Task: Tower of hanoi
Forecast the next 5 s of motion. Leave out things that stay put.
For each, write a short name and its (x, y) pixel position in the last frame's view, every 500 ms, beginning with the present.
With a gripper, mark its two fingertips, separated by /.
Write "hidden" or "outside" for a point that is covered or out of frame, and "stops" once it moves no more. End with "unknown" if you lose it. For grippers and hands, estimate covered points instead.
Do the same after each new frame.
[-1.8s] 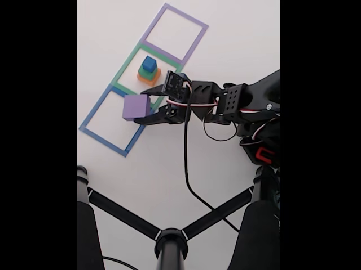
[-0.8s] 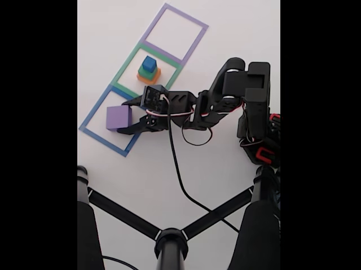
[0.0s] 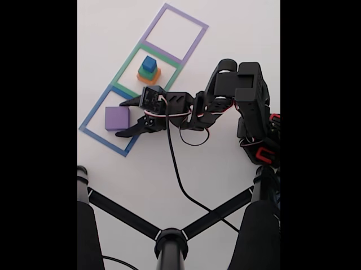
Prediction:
black robot gripper: (120, 105)/(116, 134) (110, 95)/(105, 122) (114, 81)/(109, 104) (141, 58)/(135, 77) (168, 36)/(161, 50) (181, 31)/(168, 51) (182, 37)/(161, 68) (173, 39)/(149, 75) (167, 42)/(146, 78) (162, 45)/(142, 81) (157, 49)/(138, 84)

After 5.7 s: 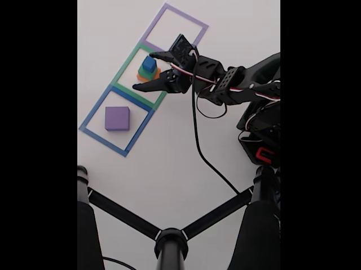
small blue cube: (149, 64) (149, 64) (149, 64) (147, 62) (142, 58) (149, 46) (161, 59) (158, 83) (143, 102) (131, 106) (121, 110)
black robot gripper: (150, 55)/(133, 87) (150, 55)/(137, 79) (151, 55)/(140, 72) (149, 54)/(140, 66) (143, 50)/(134, 62) (152, 38)/(143, 53) (162, 49)/(154, 68) (157, 74)/(152, 93) (142, 94)/(138, 110) (129, 98)/(125, 113) (119, 103)/(115, 117)

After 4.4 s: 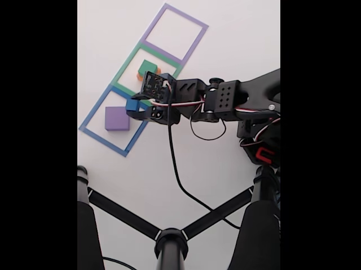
small blue cube: (133, 105) (123, 110) (115, 113) (115, 114) (115, 114) hidden (115, 114) stops
black robot gripper: (131, 97)/(127, 113) (121, 102)/(117, 117) (112, 105)/(109, 120) (111, 106)/(108, 122) (109, 105)/(105, 129) (85, 96)/(82, 116) (113, 65)/(111, 74) (153, 39)/(149, 48) (168, 36)/(155, 57) (173, 40)/(152, 73) (165, 46)/(145, 79)

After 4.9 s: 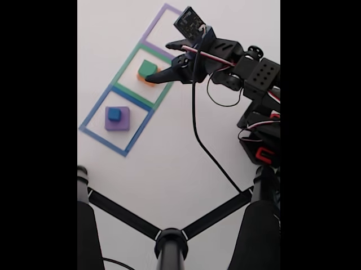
green cube: (148, 70) (148, 70) (148, 70) (148, 70) (148, 70) (148, 70) (148, 70) (148, 70) (148, 67) (149, 53) (166, 38)
black robot gripper: (166, 46)/(146, 79) (161, 46)/(140, 79) (159, 51)/(140, 83) (153, 57)/(136, 90) (153, 59)/(136, 91) (151, 60)/(135, 93) (149, 60)/(135, 84) (150, 60)/(139, 77) (151, 58)/(140, 73) (152, 46)/(142, 61) (170, 34)/(159, 49)

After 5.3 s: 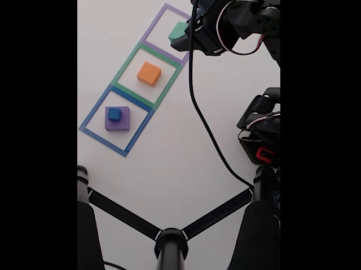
green cube: (179, 33) (204, 9) (210, 6) (201, 20) (188, 26) (182, 29) (180, 31) stops
black robot gripper: (184, 30)/(171, 44) (206, 5)/(194, 17) (215, 2)/(202, 10) (209, 15)/(191, 24) (194, 20)/(179, 30) (188, 23)/(173, 33) (186, 25)/(171, 34) (184, 25)/(164, 39) (186, 1)/(168, 10) (195, 28)/(186, 38) (191, 53)/(185, 65)

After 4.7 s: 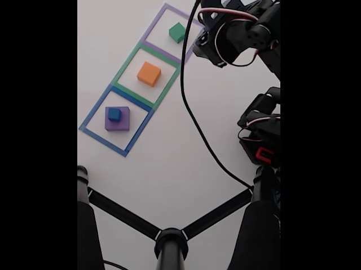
black robot gripper: (199, 39)/(193, 49) (186, 61)/(180, 75) (161, 75)/(152, 108) (142, 86)/(136, 127) (130, 90)/(125, 131) (122, 94)/(118, 134) (116, 98)/(113, 139) (111, 102)/(109, 142) (111, 103)/(109, 141) (112, 104)/(108, 133) (112, 104)/(109, 123)

